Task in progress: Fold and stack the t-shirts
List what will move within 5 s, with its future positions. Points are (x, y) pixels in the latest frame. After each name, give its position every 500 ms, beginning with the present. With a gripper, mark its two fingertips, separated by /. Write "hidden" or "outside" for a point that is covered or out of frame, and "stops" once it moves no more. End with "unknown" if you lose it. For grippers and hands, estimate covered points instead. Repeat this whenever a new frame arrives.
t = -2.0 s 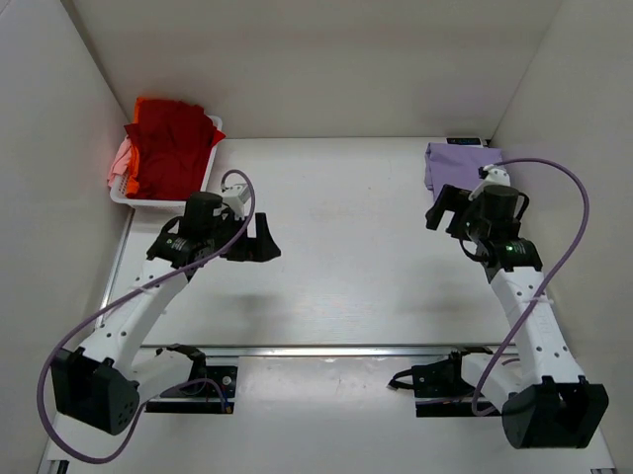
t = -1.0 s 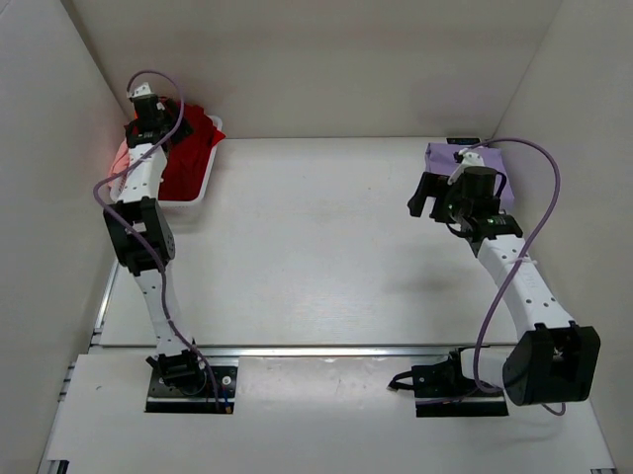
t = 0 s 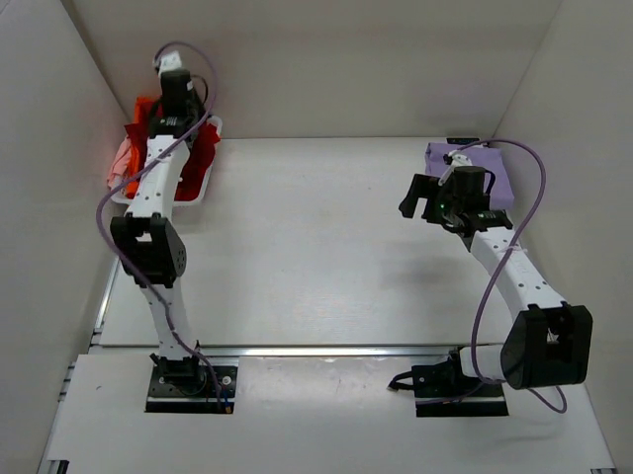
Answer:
dark red t-shirt: (178, 144) (290, 160) (333, 235) (352, 269) (352, 269) (347, 269) (323, 268) (291, 267) (287, 263) (296, 255) (312, 170)
robot's left gripper: (196, 111)/(196, 111) (242, 69)/(242, 69) (251, 255)/(266, 250) (311, 258)/(328, 255) (338, 270)/(342, 269) (316, 204)/(316, 204) (239, 198)/(239, 198) (197, 194)/(197, 194) (194, 194)/(194, 194) (201, 175)/(201, 175) (185, 69)/(185, 69)
robot's right gripper: (401, 206)/(431, 210) (406, 215)/(437, 220) (401, 235)/(431, 239) (402, 251)/(431, 256) (406, 252)/(435, 258) (416, 261)/(431, 265) (397, 277)/(409, 277) (388, 298)/(404, 297) (373, 314)/(387, 310) (393, 270)/(393, 270) (456, 151)/(456, 151)

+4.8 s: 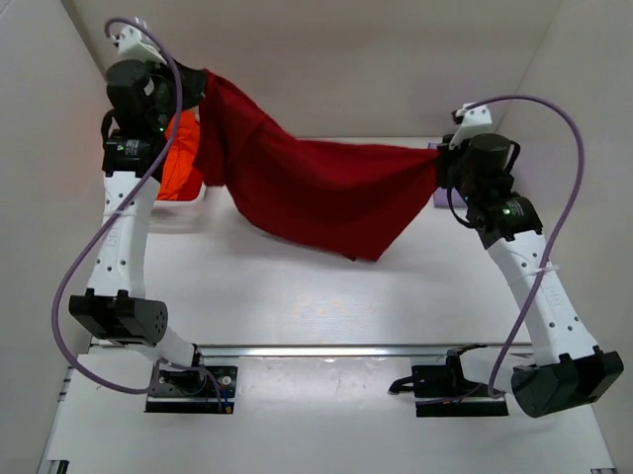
dark red t-shirt: (309, 178) (316, 158) (326, 239) (326, 154) (329, 181) (330, 213) (330, 213) (330, 213) (330, 212) (322, 191) (316, 211)
robot's left gripper: (199, 74)/(199, 74) (165, 92)/(165, 92) (220, 129)/(220, 129) (200, 65)/(200, 65) (234, 265)/(248, 255) (237, 223)/(248, 214) (256, 187)/(268, 181) (267, 186)/(270, 185) (261, 190)/(261, 190) (217, 143)/(217, 143) (172, 85)/(172, 85)
robot's right gripper: (437, 160)/(437, 160) (516, 141)/(516, 141) (460, 130)/(460, 130) (482, 88)/(482, 88) (414, 266)/(414, 266) (416, 274)/(416, 274) (413, 275)/(413, 275) (412, 275)/(412, 275) (420, 266)/(420, 266) (454, 205)/(454, 205) (485, 145)/(485, 145)

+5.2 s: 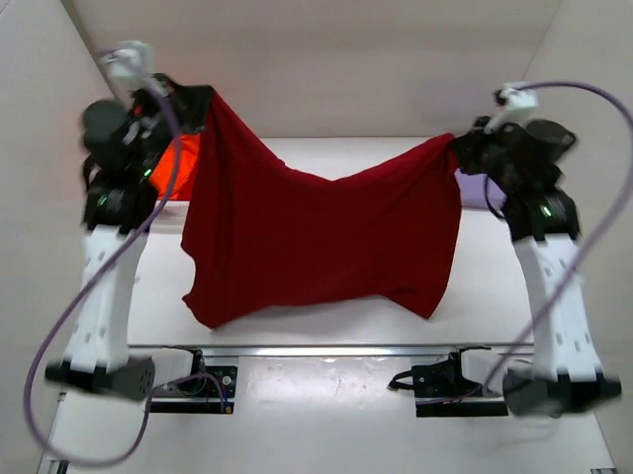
dark red t-shirt: (315, 232) (334, 163) (329, 200) (324, 239) (322, 247) (322, 247) (322, 247) (322, 244) (320, 237) stops
robot's left gripper: (208, 87)/(208, 87) (223, 69)/(223, 69) (226, 127)/(226, 127) (240, 254)/(252, 254) (250, 282)/(257, 282) (244, 314)/(253, 311) (232, 332)/(247, 328) (252, 324)/(252, 324) (235, 293)/(235, 293) (229, 286)/(229, 286) (230, 290)/(231, 290)
robot's right gripper: (452, 141)/(452, 141) (433, 91)/(433, 91) (436, 161)/(436, 161) (430, 263)/(430, 263) (433, 284)/(433, 284) (437, 283)/(437, 283) (433, 273)/(433, 273) (433, 273)/(433, 273) (444, 267)/(444, 267) (449, 265)/(449, 265) (442, 272)/(442, 272)

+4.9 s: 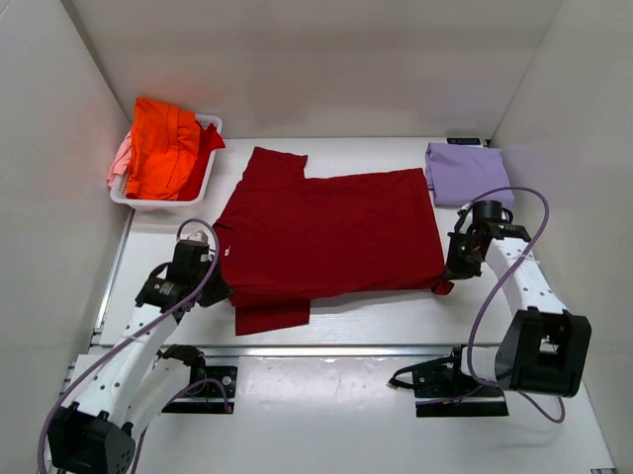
dark red t-shirt: (318, 238) (318, 232) (317, 225) (316, 220) (315, 225) (296, 235) (295, 237) (295, 237) (312, 197) (271, 192) (281, 233)
robot's left gripper: (230, 292)/(230, 292) (230, 267)/(230, 267) (229, 260)/(229, 260) (227, 231)/(228, 231) (201, 181)/(202, 181) (217, 213)/(218, 212) (220, 217)/(221, 217) (220, 218)/(221, 217) (207, 139)/(208, 139) (109, 106)/(110, 105) (162, 112)/(163, 111)
robot's right gripper: (443, 276)/(443, 276) (435, 243)/(435, 243) (427, 234)/(427, 234) (438, 213)/(438, 213) (422, 247)/(429, 244) (411, 270)/(422, 273) (390, 258)/(398, 263) (387, 250)/(387, 250) (435, 162)/(435, 162) (489, 140)/(489, 140) (453, 132)/(453, 132)

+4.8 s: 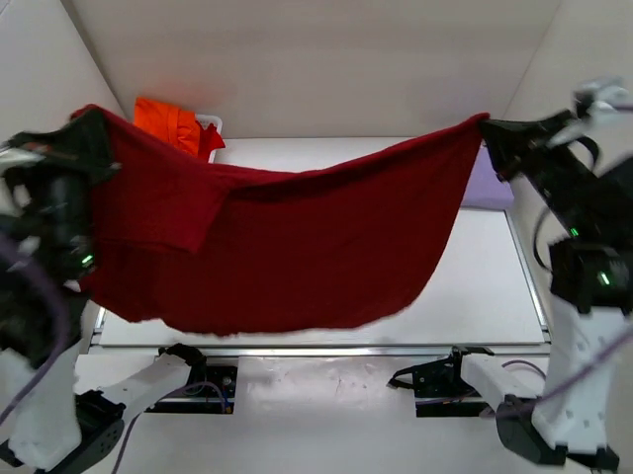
dark red t-shirt: (267, 237) (311, 223) (311, 157) (319, 196) (324, 232) (324, 233) (324, 232) (323, 228) (319, 223) stops
robot's left gripper: (97, 108)/(98, 107) (221, 106)/(222, 106) (199, 105)/(200, 104) (239, 258)/(239, 258) (237, 268)/(237, 268) (237, 276)/(238, 276) (237, 286)/(238, 285) (232, 264)/(233, 263) (231, 250)/(232, 249) (226, 250)/(227, 250) (221, 249)/(224, 247)
robot's right gripper: (479, 119)/(479, 119) (436, 124)/(436, 124) (462, 110)/(462, 110) (425, 252)/(425, 252) (432, 276)/(432, 276) (432, 280)/(432, 280) (436, 279)/(436, 279) (443, 254)/(443, 254) (442, 247)/(442, 247) (440, 243)/(440, 243) (430, 240)/(430, 240)

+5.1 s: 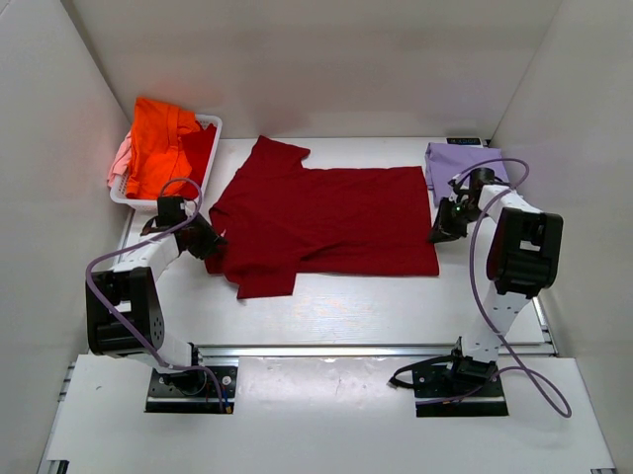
dark red t-shirt: (315, 220) (315, 220) (315, 220) (315, 220) (315, 220) (316, 218) (318, 216) (318, 216) (317, 217) (312, 226) (311, 239)
robot's left gripper: (218, 250)/(226, 242) (210, 239)/(223, 227) (200, 236)/(215, 224) (228, 281)/(245, 273) (245, 293)/(245, 293) (243, 234)/(243, 234) (245, 217)/(245, 217) (238, 217)/(241, 214) (254, 242)/(262, 237) (247, 259)/(256, 256) (239, 284)/(248, 282)
robot's right gripper: (428, 239)/(430, 240) (419, 223)/(424, 223) (306, 274)/(312, 267) (314, 259)/(322, 252) (351, 245)/(360, 240) (371, 246)/(380, 242) (370, 253)/(379, 249) (369, 253)/(378, 249) (376, 254)/(378, 253) (389, 262)/(389, 262) (398, 286)/(398, 286)

